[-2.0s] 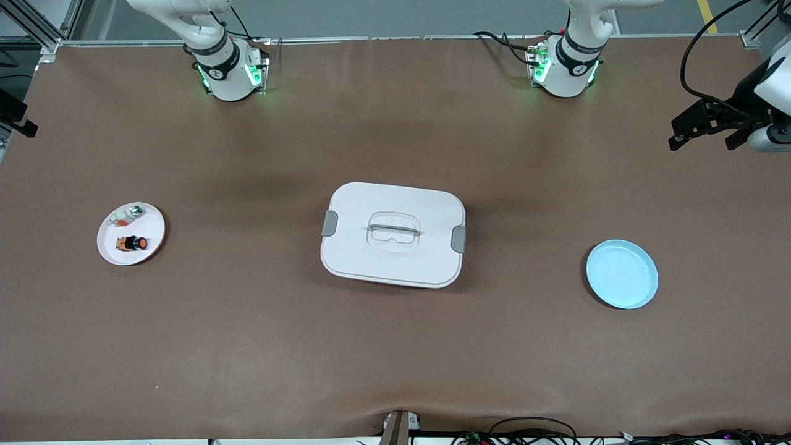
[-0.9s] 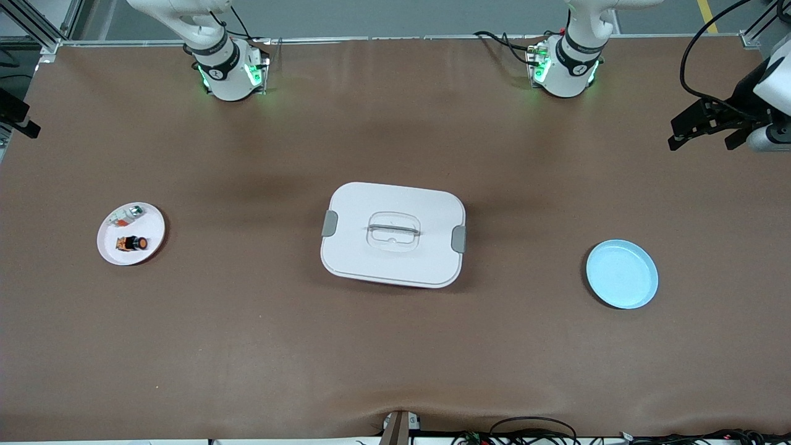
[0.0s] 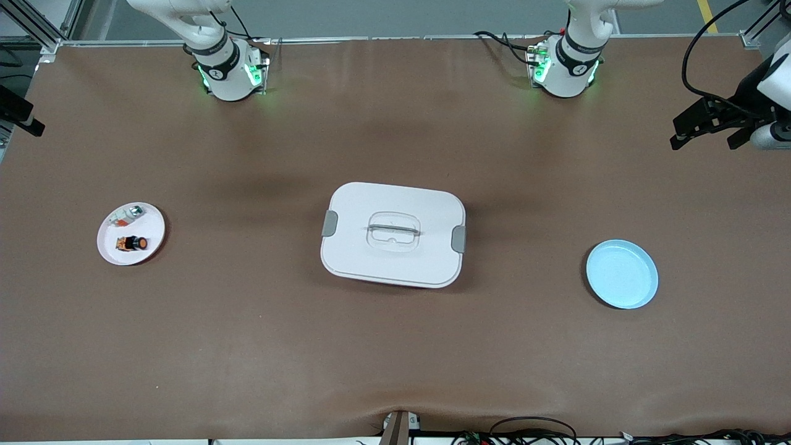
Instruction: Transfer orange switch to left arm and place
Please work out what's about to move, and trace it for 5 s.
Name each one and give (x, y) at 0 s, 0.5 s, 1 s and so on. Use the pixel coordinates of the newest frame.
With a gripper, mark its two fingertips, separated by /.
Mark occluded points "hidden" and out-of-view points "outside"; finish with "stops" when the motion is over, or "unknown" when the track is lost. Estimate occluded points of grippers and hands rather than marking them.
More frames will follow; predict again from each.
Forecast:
robot's right gripper: outside/(41, 132) outside/(44, 130) outside/(46, 128) outside/(47, 128) outside/(47, 128) outside/(47, 128) outside/(47, 128) outside/(46, 128) outside/(22, 126) outside/(40, 162) (19, 190)/(63, 191)

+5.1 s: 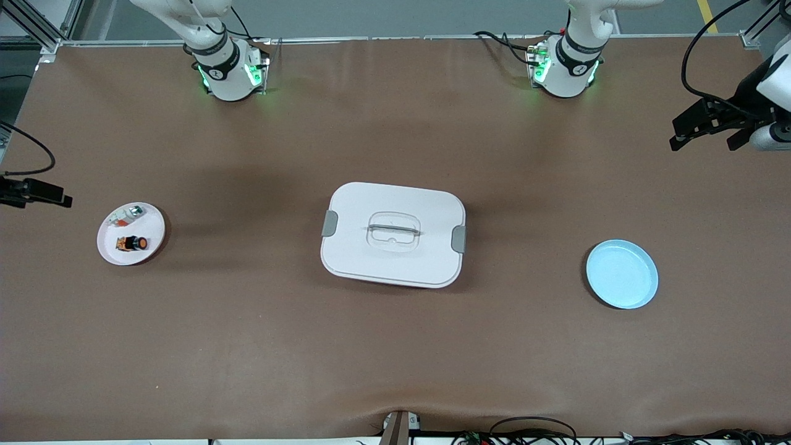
orange and black switch: (132, 244) (132, 244) (132, 244) (132, 244) (132, 244) (132, 244) (130, 242) (124, 237) (115, 224) (162, 219) (229, 210)
robot's left gripper: (674, 146)/(727, 146) (676, 147)/(728, 147) (676, 148)/(729, 147) (677, 147)/(729, 147) (677, 147)/(729, 147) (677, 147)/(729, 147) (677, 147)/(729, 147) (677, 147)/(729, 147) (676, 147)/(729, 147) (656, 140)/(703, 145) (615, 129)/(650, 143)
robot's right gripper: (24, 202)/(67, 202) (59, 220)/(96, 217) (81, 235)/(117, 229) (96, 244)/(130, 239) (107, 246)/(138, 244) (112, 245)/(142, 244) (119, 245)/(142, 244) (118, 241)/(140, 240) (101, 220)/(124, 223) (153, 213)/(172, 222) (224, 202)/(242, 217)

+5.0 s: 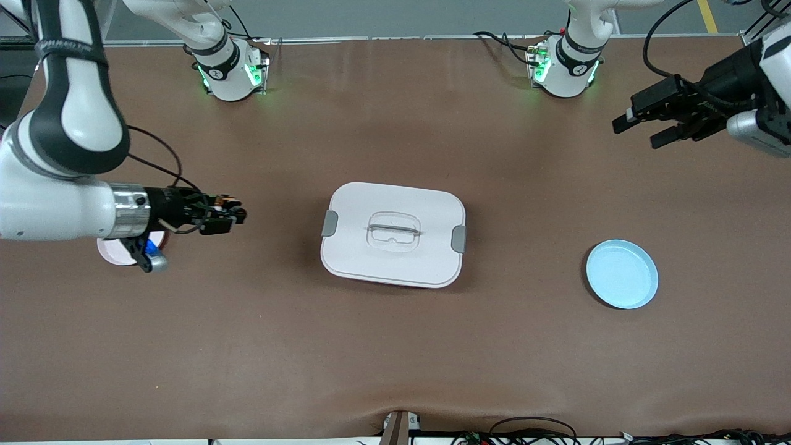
orange and black switch: (229, 210) (297, 205) (349, 205) (403, 205) (426, 209) (435, 215) (439, 218) (438, 221) (439, 225) (443, 229) (461, 227)
robot's left gripper: (616, 129)/(650, 143) (589, 144)/(615, 160) (548, 163)/(571, 180) (464, 181)/(491, 199) (439, 198)/(468, 213) (430, 205)/(460, 219) (429, 206)/(459, 222) (430, 212)/(446, 220) (431, 213)/(442, 219) (436, 218)/(447, 224) (456, 215)/(467, 221)
robot's right gripper: (223, 202)/(241, 217) (297, 191)/(313, 215) (349, 195)/(359, 225) (406, 192)/(411, 226) (431, 199)/(433, 234) (444, 201)/(444, 235) (445, 203)/(444, 238) (442, 207)/(441, 242) (442, 208)/(441, 243) (424, 215)/(419, 263) (344, 206)/(352, 253)

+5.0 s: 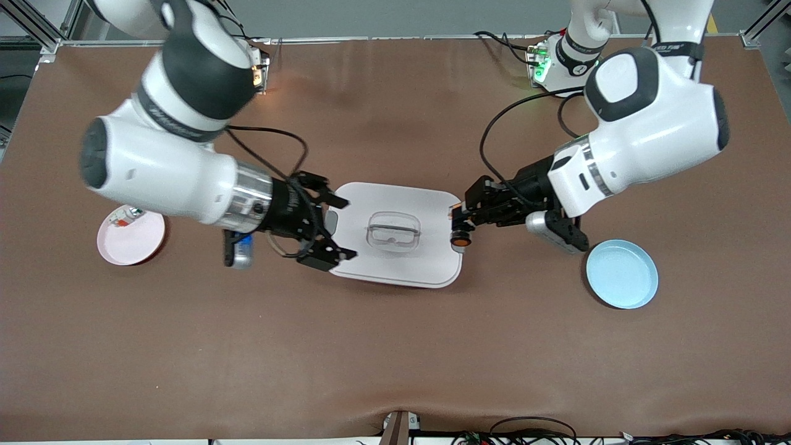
orange and black switch: (461, 227) (511, 215) (583, 205) (648, 188) (685, 184) (684, 195) (669, 213) (655, 230) (645, 246) (638, 255) (633, 261)
robot's left gripper: (456, 215)/(467, 221) (508, 203)/(520, 209) (575, 196)/(590, 200) (643, 174)/(659, 176) (681, 178)/(697, 174) (679, 199)/(690, 188) (665, 222)/(668, 207) (657, 237)/(658, 223) (647, 252)/(646, 239) (632, 265)/(632, 252) (631, 267)/(630, 255)
robot's right gripper: (345, 206)/(352, 253) (233, 195)/(258, 229) (138, 188)/(179, 203) (81, 190)/(130, 192) (57, 189)/(106, 190) (52, 184)/(101, 186) (31, 165)/(84, 167) (25, 155)/(79, 155) (28, 157)/(83, 156) (25, 162)/(81, 161) (22, 152)/(78, 151)

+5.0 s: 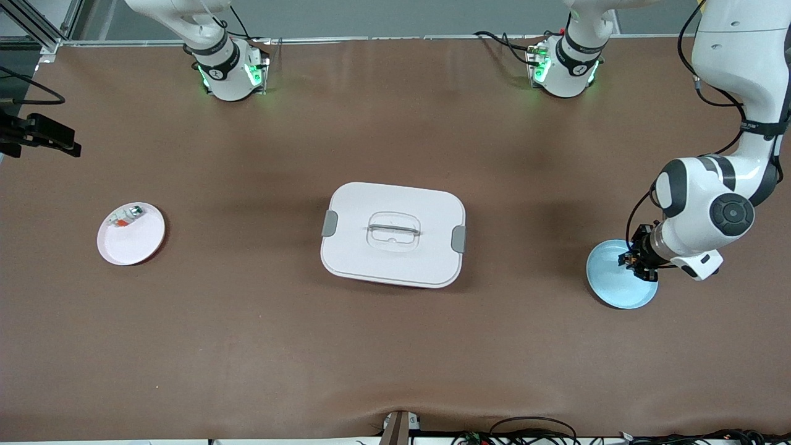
robot's left gripper: (631, 267)/(630, 255) (630, 273)/(629, 261) (629, 276)/(627, 264) (626, 275)/(625, 263) (625, 275)/(624, 263) (624, 274)/(622, 263) (628, 287)/(623, 257) (631, 293)/(624, 260) (631, 294)/(633, 261) (608, 283)/(630, 262) (597, 276)/(628, 266)

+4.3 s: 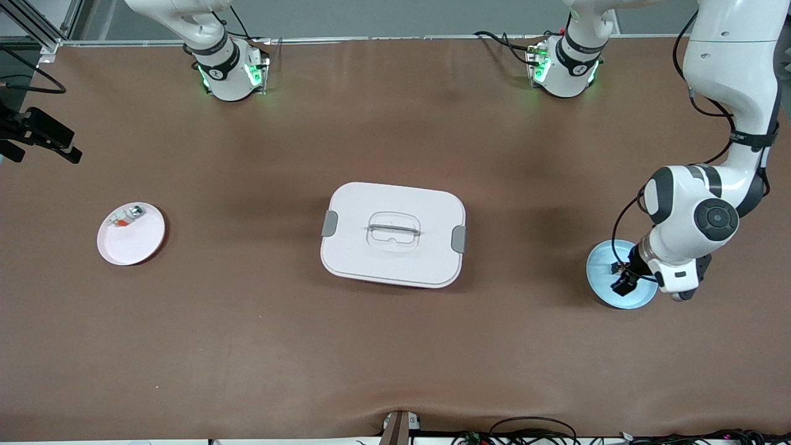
robot's left gripper: (615, 287)/(631, 260) (602, 279)/(630, 264) (595, 274)/(629, 270) (605, 270)/(640, 266) (621, 247)/(660, 243) (641, 225)/(683, 221) (665, 183)/(713, 180) (684, 169)/(735, 166) (687, 164)/(739, 162) (679, 164)/(730, 161) (675, 166)/(725, 163)

